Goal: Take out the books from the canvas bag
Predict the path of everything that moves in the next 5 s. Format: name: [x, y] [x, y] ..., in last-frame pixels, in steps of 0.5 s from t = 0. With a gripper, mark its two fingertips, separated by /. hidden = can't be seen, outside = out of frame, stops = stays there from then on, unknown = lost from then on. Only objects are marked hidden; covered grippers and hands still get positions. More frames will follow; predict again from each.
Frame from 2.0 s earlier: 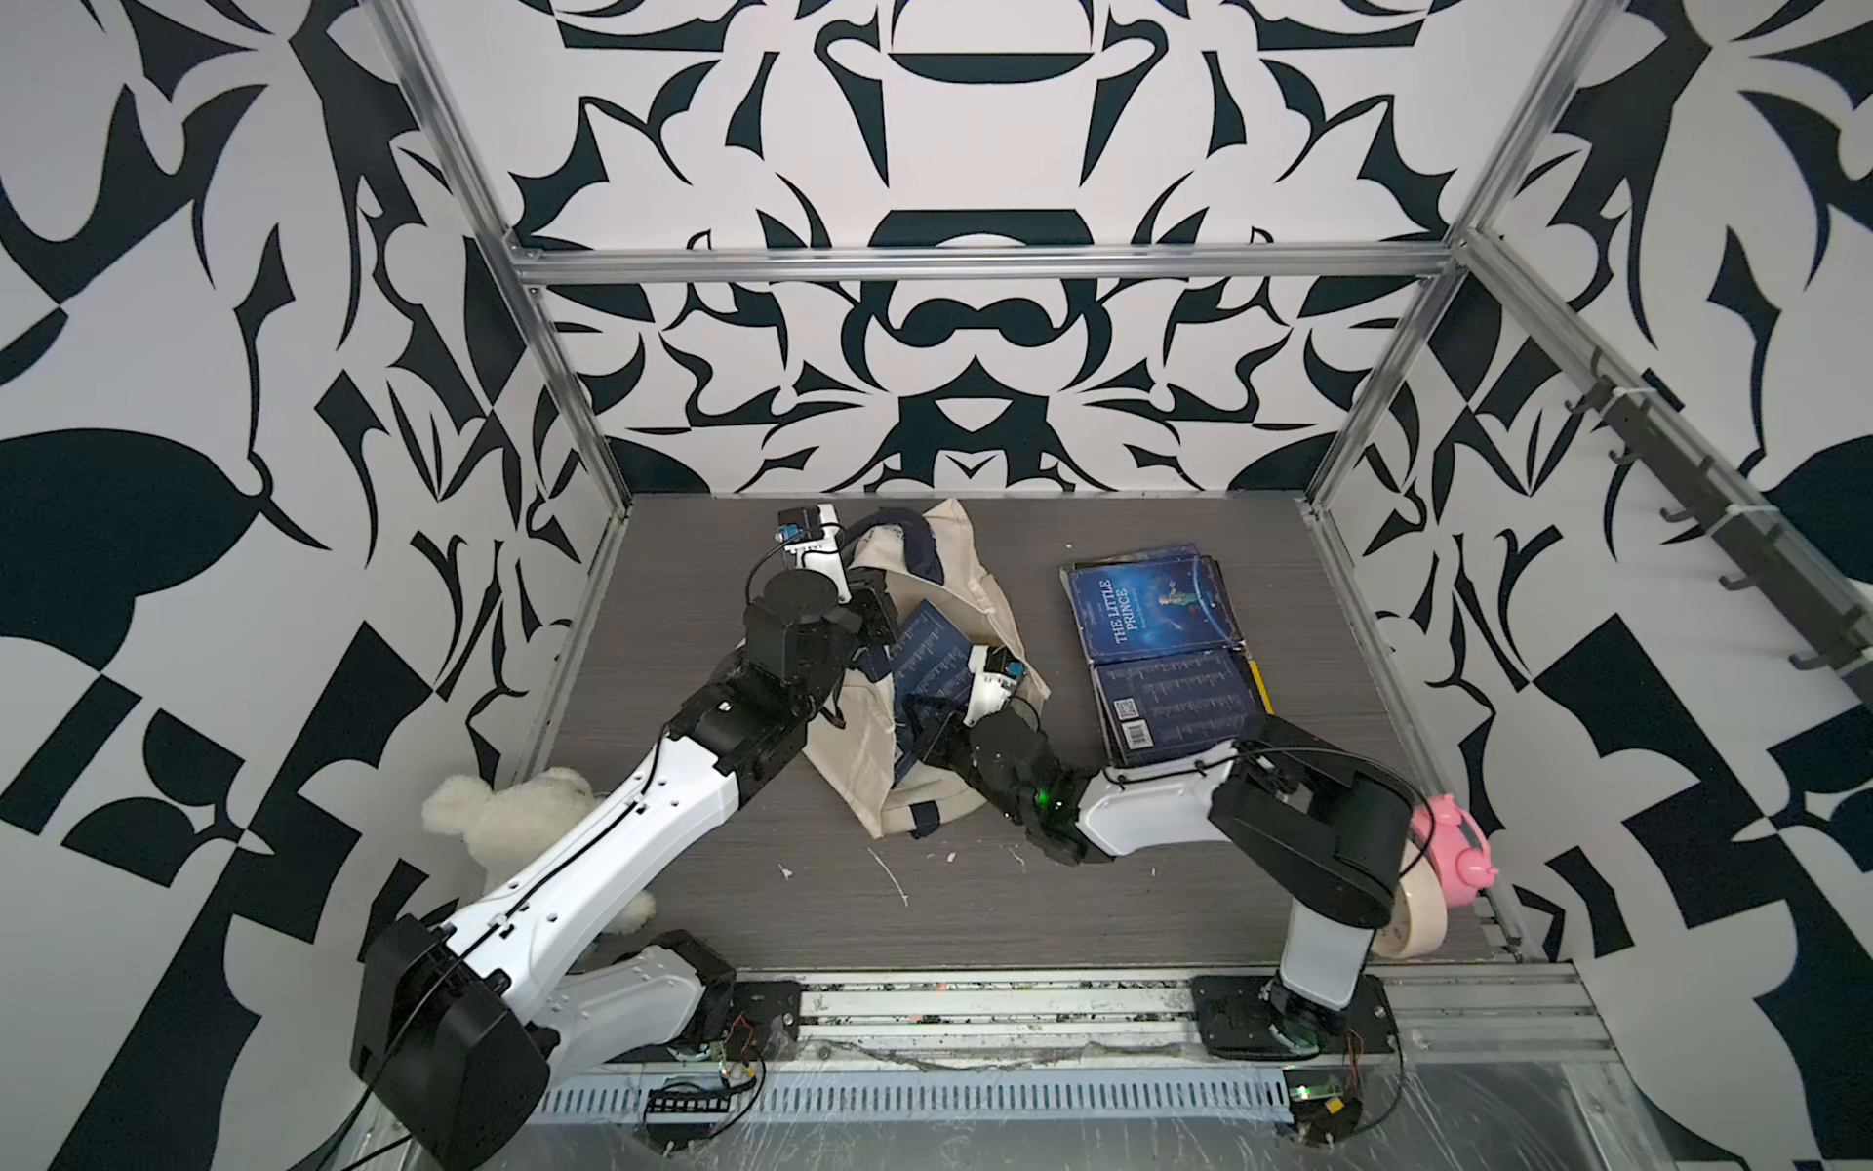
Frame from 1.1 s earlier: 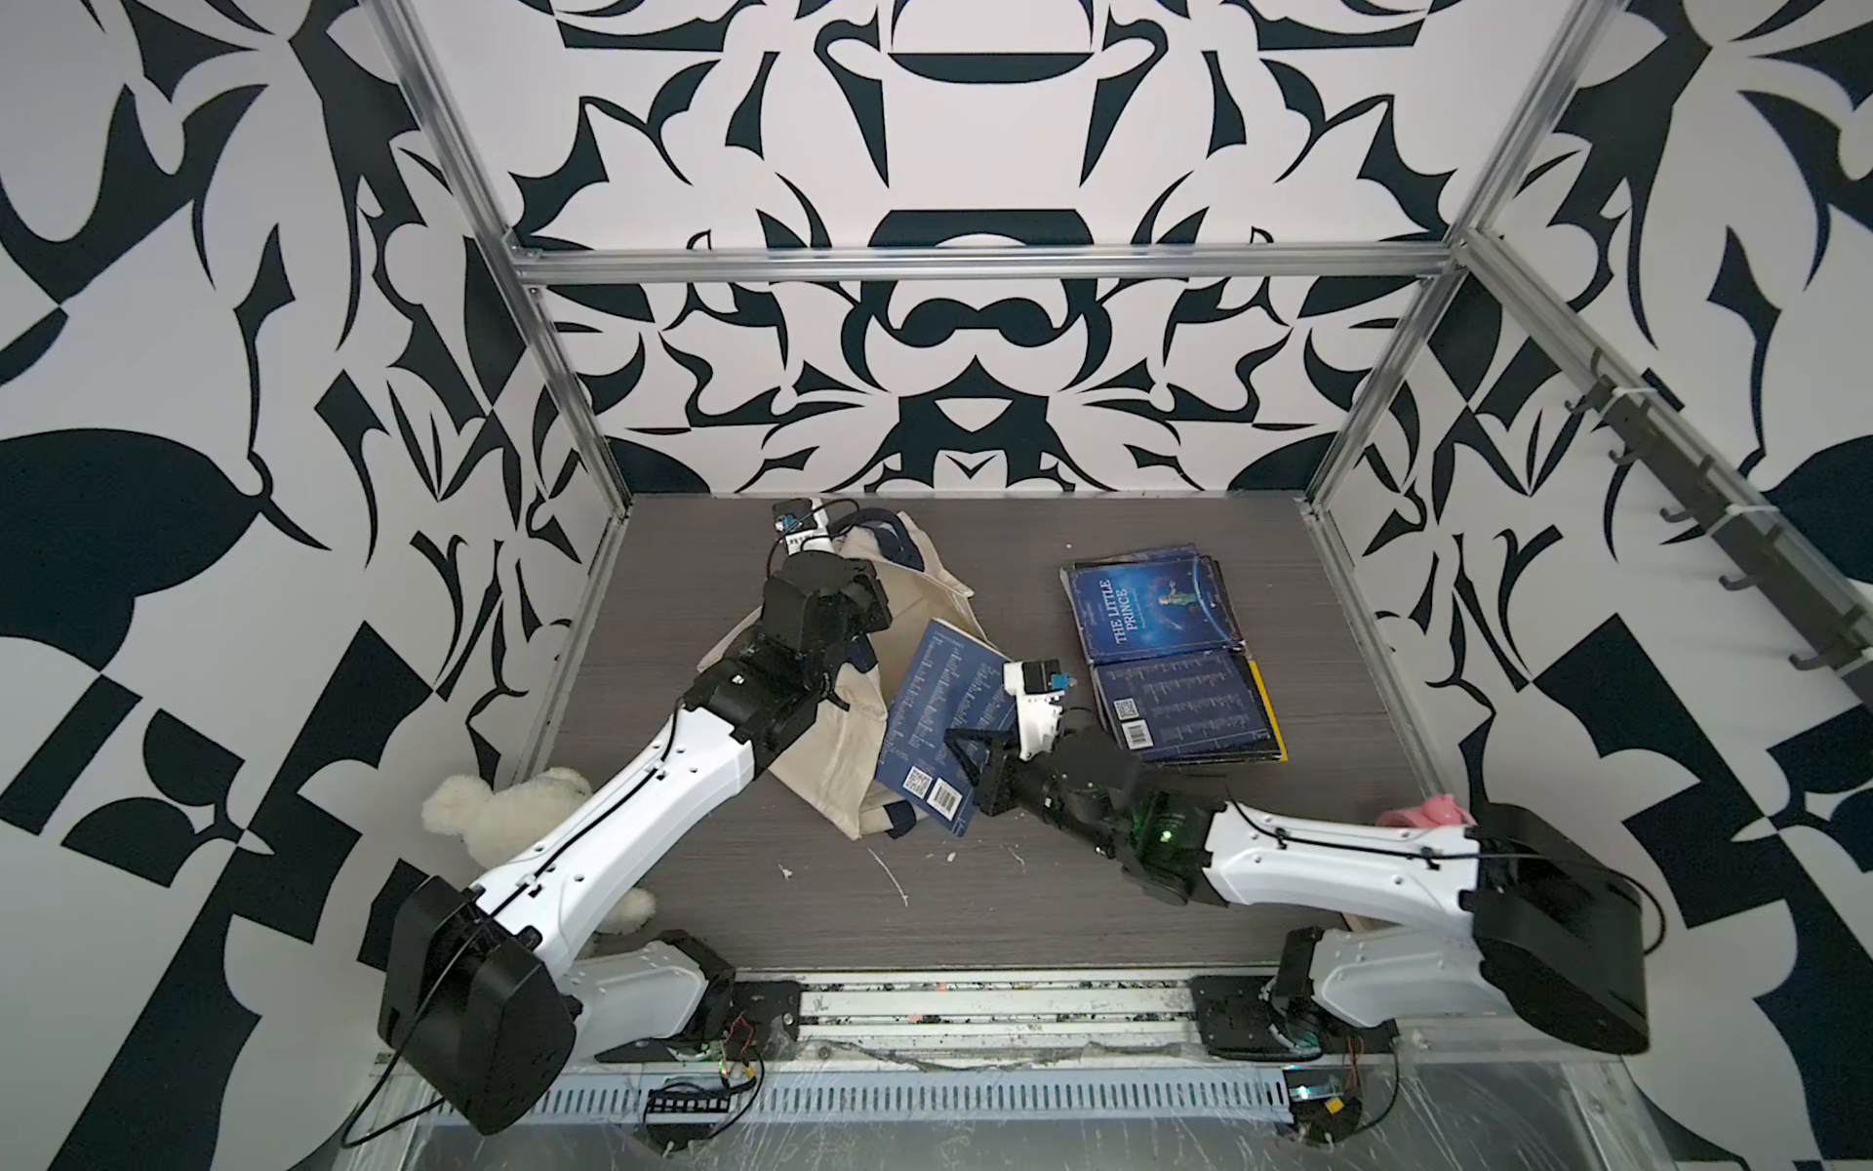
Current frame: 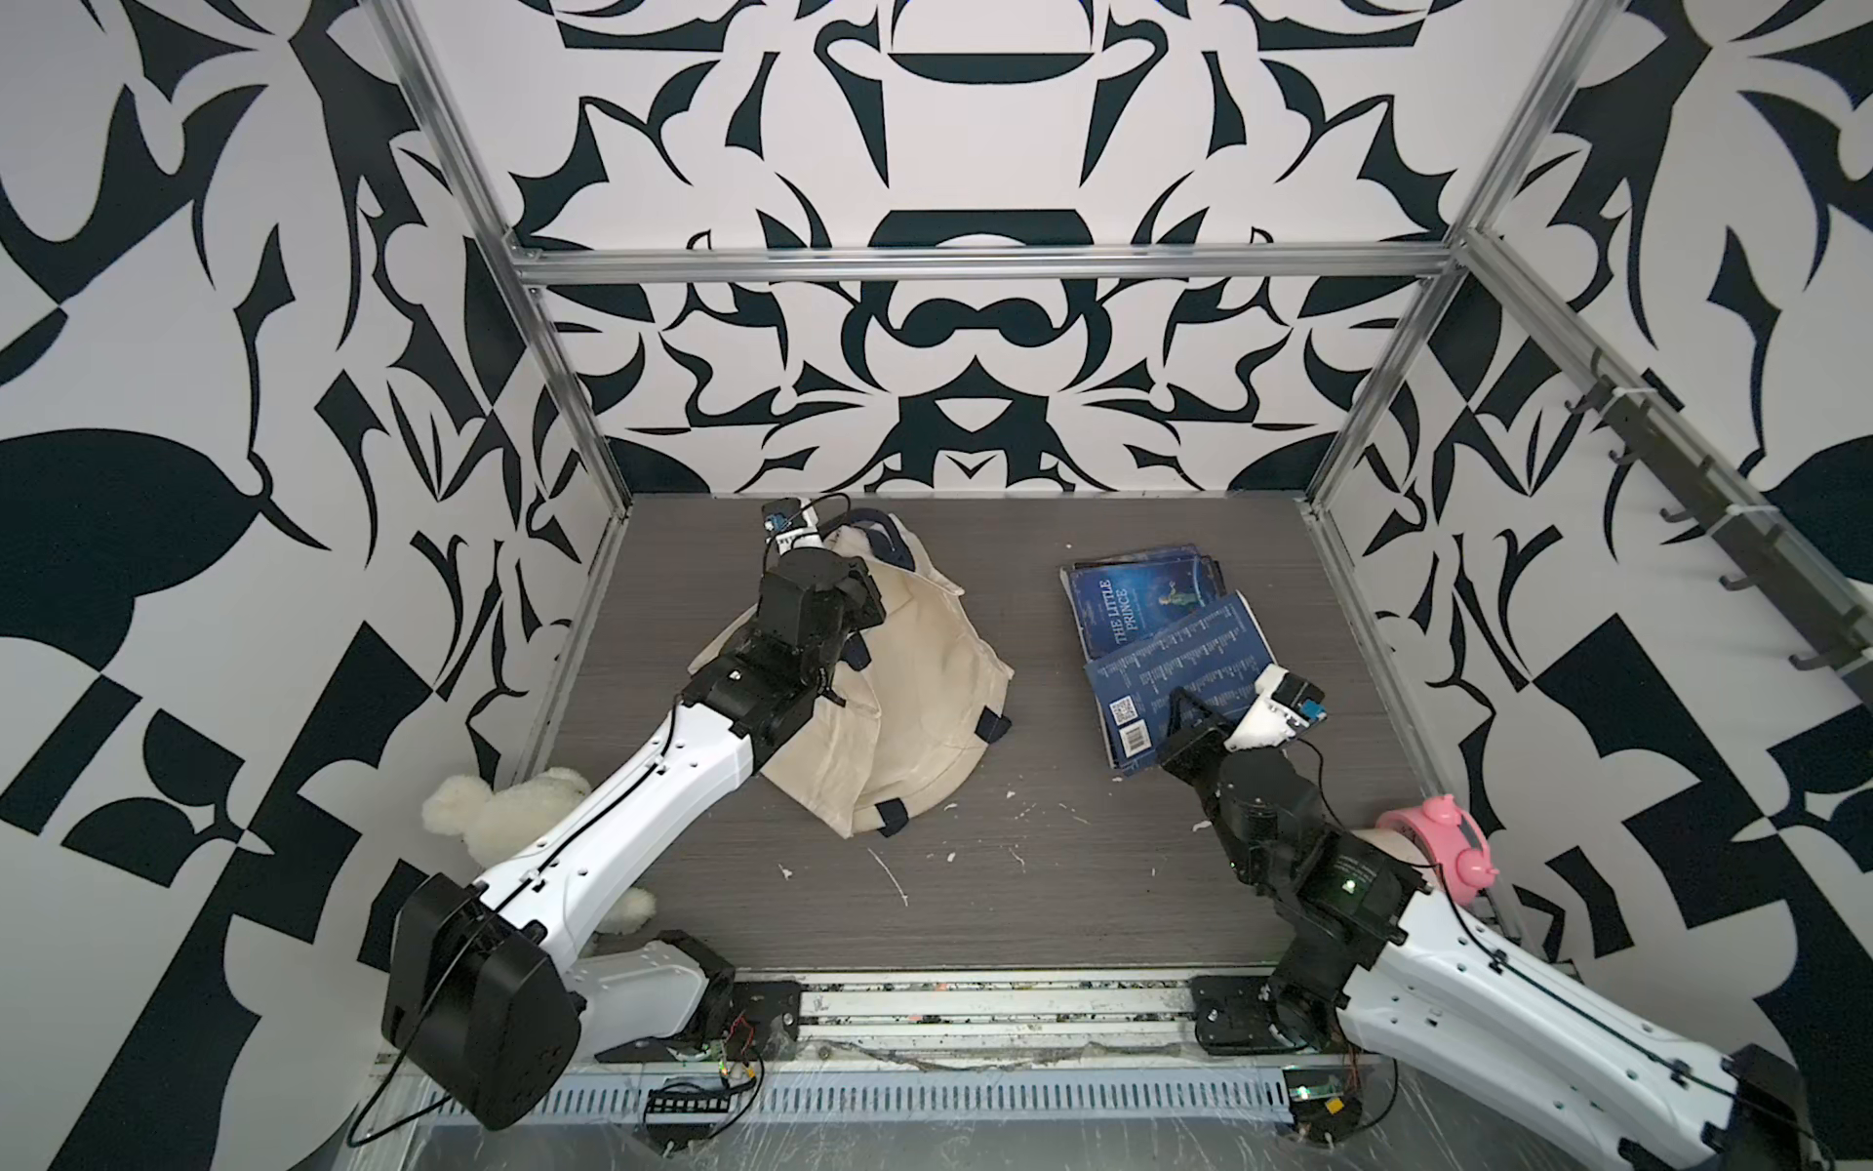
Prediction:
beige canvas bag: [866, 673] [866, 673] [866, 673] [866, 673] [866, 673] [872, 676] [872, 676] [872, 676] [889, 654] [897, 666] [904, 676]
right gripper: [1179, 694]/[1171, 726] [1185, 708]/[1176, 732] [1182, 708]/[1174, 729] [1180, 704]/[1176, 727] [1168, 698]/[1176, 721] [1150, 694]/[1168, 717] [1162, 711]/[1179, 735] [1168, 720]/[1159, 744] [1038, 764]/[1049, 800] [992, 761]/[1001, 799] [978, 747]/[989, 787]

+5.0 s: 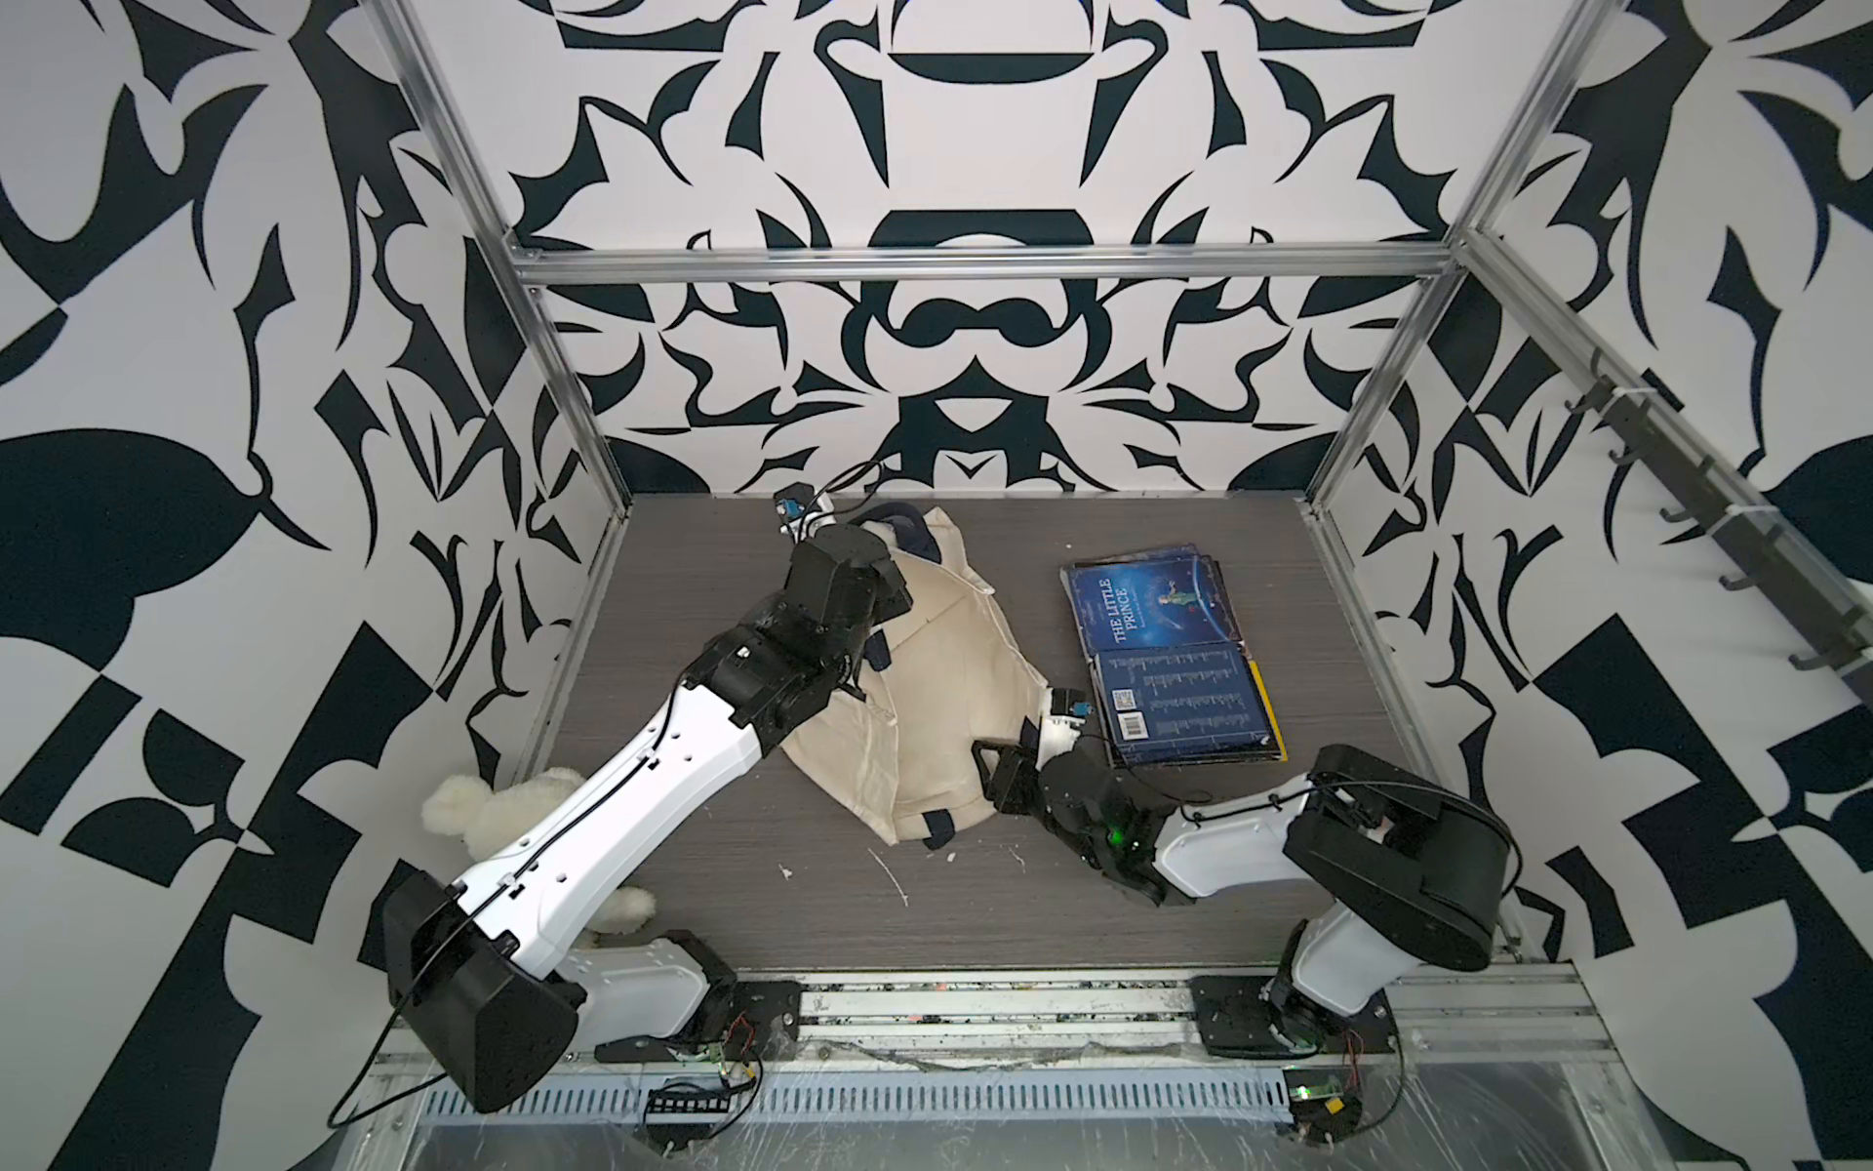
beige canvas bag: [904, 676] [907, 673] [919, 659] [930, 620] [922, 586] stops
left gripper: [887, 571]/[895, 583] [887, 571]/[895, 583] [863, 527]/[884, 565] [803, 545]/[832, 601] [766, 616]/[797, 671] [764, 638]/[797, 695] [770, 643]/[805, 700] [774, 648]/[805, 705] [770, 655]/[796, 707] [749, 662]/[773, 703] [745, 661]/[769, 702]
right gripper: [978, 747]/[989, 787] [989, 738]/[995, 782] [998, 732]/[1001, 770] [990, 691]/[993, 725] [979, 644]/[986, 670] [961, 606]/[976, 634] [977, 577]/[996, 617] [1055, 602]/[1068, 647] [1150, 661]/[1153, 704] [1200, 706]/[1201, 746] [1208, 700]/[1210, 738]

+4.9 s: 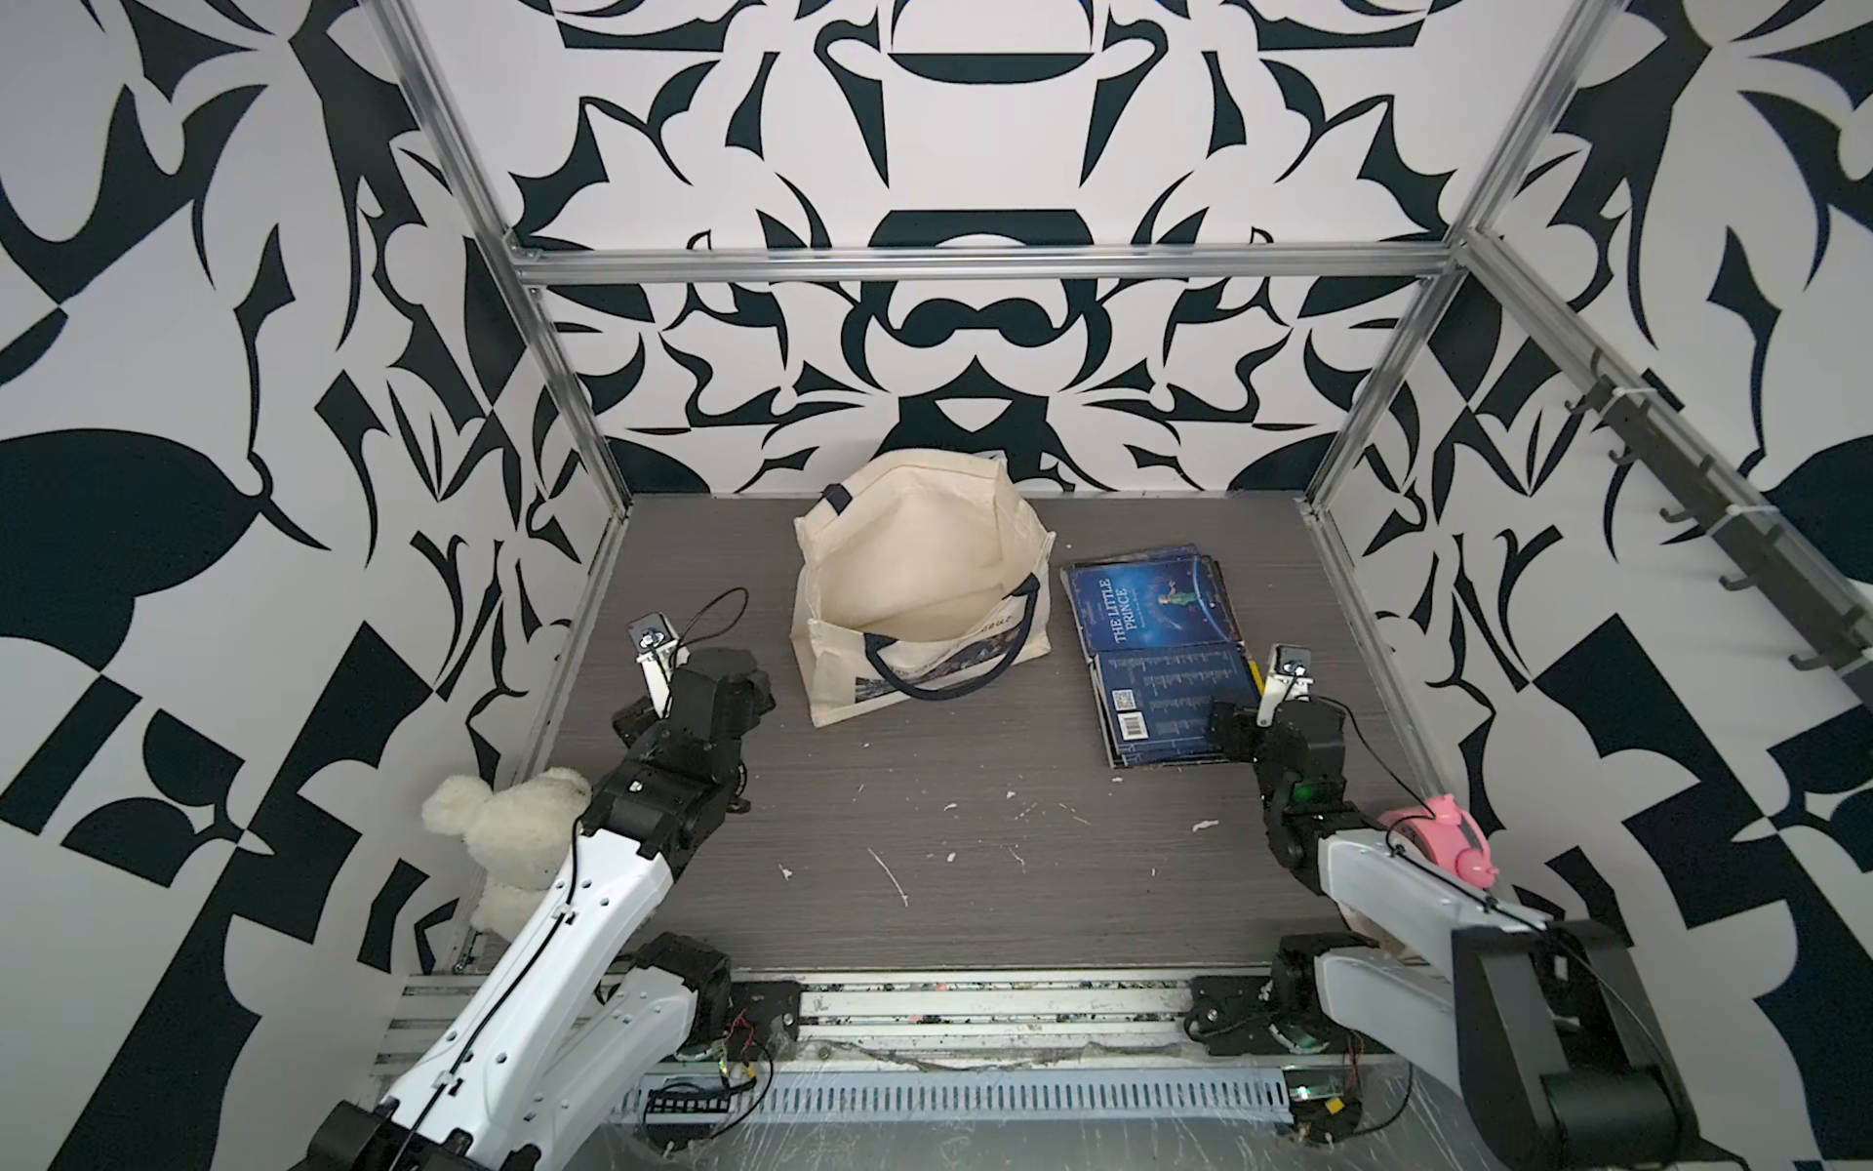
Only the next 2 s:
right gripper: [1212, 706]/[1214, 744] [1195, 680]/[1194, 716] stops

